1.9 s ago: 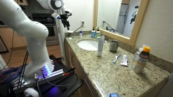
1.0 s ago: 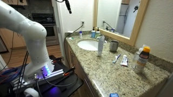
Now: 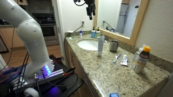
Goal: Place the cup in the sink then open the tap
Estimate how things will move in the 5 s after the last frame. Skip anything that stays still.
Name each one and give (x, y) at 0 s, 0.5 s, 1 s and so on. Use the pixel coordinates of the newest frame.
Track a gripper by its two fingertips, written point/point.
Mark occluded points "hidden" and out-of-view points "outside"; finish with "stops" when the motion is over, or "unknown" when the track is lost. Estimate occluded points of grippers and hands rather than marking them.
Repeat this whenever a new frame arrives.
steel cup: (114, 46) (114, 46) (114, 46) (114, 46) (114, 46) (114, 46) (114, 46) (114, 47) (117, 41) (117, 19) (96, 19)
gripper: (92, 19)/(94, 15) (107, 27)/(112, 24) (111, 32)/(115, 29) (115, 40)/(116, 36) (115, 41)/(116, 37) (113, 46)/(114, 43) (113, 48)/(114, 45) (114, 48)/(114, 47) (116, 43)/(116, 43) (119, 20)/(119, 20) (96, 18)/(96, 18)

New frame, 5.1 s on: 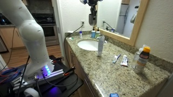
steel cup: (93, 20) (94, 25) (93, 39) (93, 41) (92, 46) (94, 47) (95, 48) stops
gripper: (95, 19)/(94, 19) (96, 25)/(96, 25) (94, 38)/(94, 38) (93, 41)/(93, 41) (92, 46)/(92, 46) (93, 47)/(93, 47) (94, 48)/(94, 48) (95, 48)/(95, 48) stops

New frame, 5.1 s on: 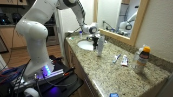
gripper: (95, 49)/(95, 48) (95, 49)/(96, 48) (94, 48)/(95, 46) (94, 44)/(95, 41) (95, 41)/(95, 37) (97, 39)/(96, 35) (99, 27)/(96, 25) (100, 28)/(97, 26) (105, 30)/(100, 28) (103, 31)/(99, 29) (102, 35)/(98, 33)

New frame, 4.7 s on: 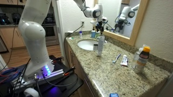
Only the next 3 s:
gripper: (101, 34)/(98, 32) (102, 35)/(98, 34) (101, 35)/(99, 35) (101, 34)/(100, 34) (104, 31)/(104, 30) (108, 18)/(106, 16) (106, 18)/(102, 16)

